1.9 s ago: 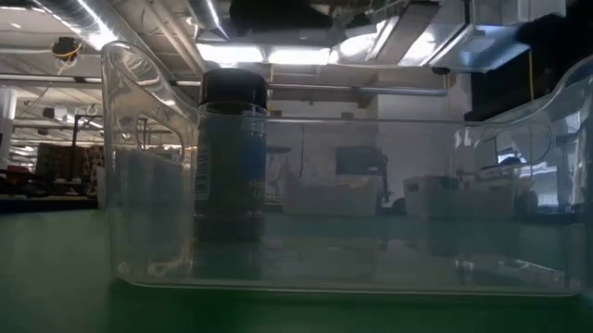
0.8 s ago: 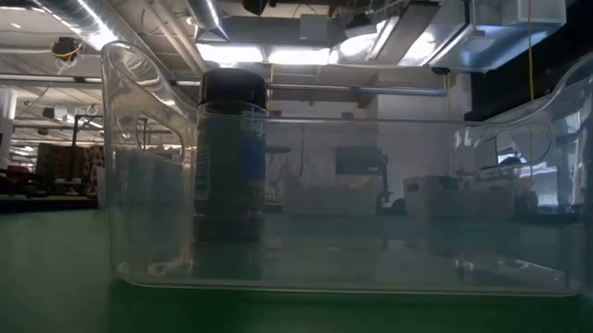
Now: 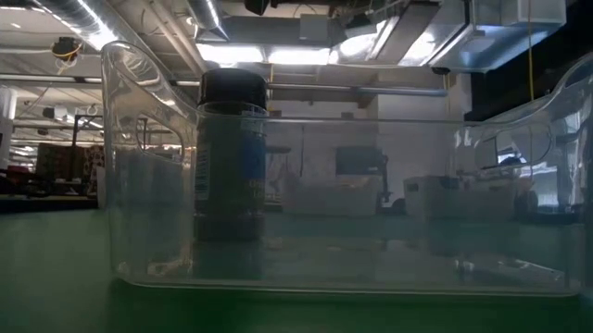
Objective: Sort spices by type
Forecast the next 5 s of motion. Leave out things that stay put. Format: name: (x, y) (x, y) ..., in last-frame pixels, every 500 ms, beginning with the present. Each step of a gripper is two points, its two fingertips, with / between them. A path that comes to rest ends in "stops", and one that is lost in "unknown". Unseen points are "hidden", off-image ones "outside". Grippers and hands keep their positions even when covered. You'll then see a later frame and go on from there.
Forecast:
robot's left gripper: outside outside (368, 4)/outside (362, 5)/outside outside (333, 9)/outside (329, 16)/outside (331, 24)/outside stops

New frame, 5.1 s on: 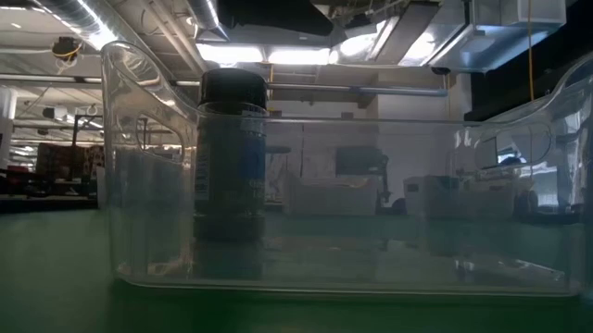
green herb jar with black lid: hidden hidden (471, 139) (462, 128) (441, 90) (407, 45) (380, 24) (392, 70) (404, 122) (408, 151) (405, 157)
robot's left gripper: (330, 26)/outside (323, 13)/outside (266, 61)/(293, 43) (259, 65)/(282, 58) (256, 50)/(277, 30) (222, 49)/(241, 13) (193, 51)/(213, 12) (187, 72)/(211, 38) stops
robot's right gripper: outside outside (530, 116)/(507, 111) (485, 120)/(471, 113) (461, 87)/(443, 95) (461, 2)/(431, 32) outside/(396, 15) (443, 46)/(409, 74) (455, 115)/(418, 132) (459, 113)/(412, 134) outside/(457, 48)

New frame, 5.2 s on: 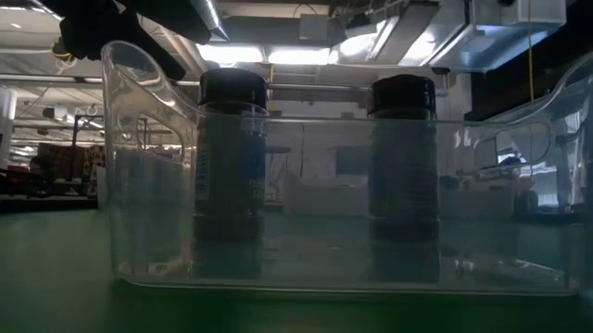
brown spice jar: hidden hidden hidden hidden hidden hidden hidden hidden (494, 55) (384, 67) (345, 139)
robot's left gripper: (187, 71)/(210, 39) (187, 71)/(210, 38) (189, 69)/(213, 35) (224, 42)/outside (230, 46)/outside (231, 45)/outside (231, 45)/outside (227, 44)/outside (243, 56)/(274, 21) (243, 87)/(277, 68) (200, 109)/(232, 96)
robot's right gripper: outside/(507, 8) outside outside outside outside outside outside outside (531, 49)/(493, 48) (402, 73)/(387, 73) (340, 135)/(333, 137)

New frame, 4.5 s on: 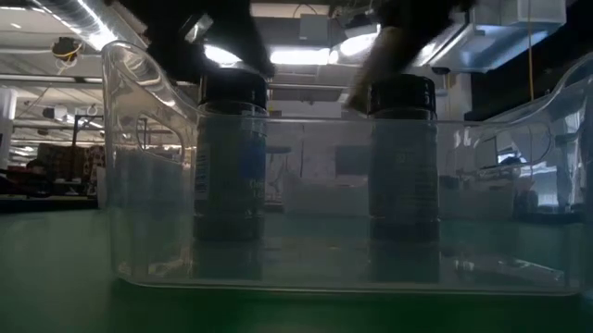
brown spice jar: (384, 67) (345, 139) (325, 173) (325, 177) (325, 178) (325, 178) (329, 177) (331, 177) (332, 177) (328, 171) (309, 140)
robot's left gripper: (243, 87)/(277, 68) (200, 109)/(232, 96) (200, 108)/(230, 96) (206, 119)/(232, 114) (250, 129)/(272, 125) (299, 117)/(319, 112) (326, 141)/(344, 134) (330, 136)/(347, 128) (326, 147)/(340, 140) (338, 156)/(353, 151) (324, 127)/(337, 122)
robot's right gripper: (402, 73)/(387, 73) (340, 135)/(333, 137) (332, 166)/(324, 164) (338, 138)/(329, 141) (383, 95)/(369, 105) (401, 114)/(394, 116) (397, 132)/(393, 133) (393, 130)/(392, 130) (391, 127)/(389, 128) (389, 124)/(388, 126) (382, 140)/(383, 139)

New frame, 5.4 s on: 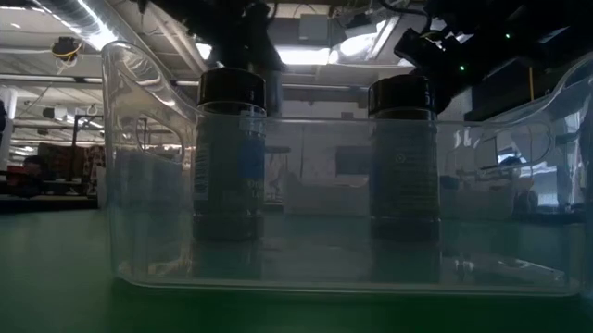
brown spice jar: (262, 98) (223, 107) hidden hidden hidden hidden hidden hidden hidden hidden hidden
robot's left gripper: (272, 76)/(286, 70) (228, 84)/(244, 83) (191, 119)/(209, 121) (185, 138)/(203, 139) (182, 165)/(201, 167) (182, 165)/(201, 167) (185, 158)/(210, 160) (214, 109)/(231, 100) (229, 95)/(227, 87) (207, 84)/(206, 83) (194, 76)/(194, 75)
robot's right gripper: (372, 128)/(375, 127) (370, 126)/(374, 125) (371, 127)/(375, 125) (371, 127)/(375, 125) (371, 127)/(375, 126) (371, 127)/(375, 125) (371, 128)/(375, 126) (369, 123)/(372, 123) (382, 97)/(382, 105) (427, 96)/(426, 99) (444, 99)/(444, 99)

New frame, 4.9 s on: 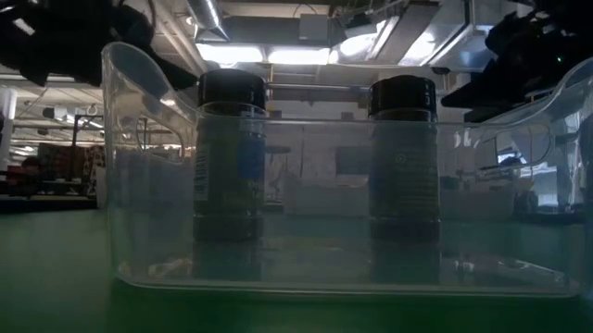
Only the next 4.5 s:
robot's left gripper: (198, 82)/(198, 82) (173, 73)/(173, 73) (160, 73)/(160, 73) (156, 84)/(156, 84) stops
robot's right gripper: (441, 100)/(441, 100) (453, 98)/(453, 98) (463, 94)/(463, 95) stops

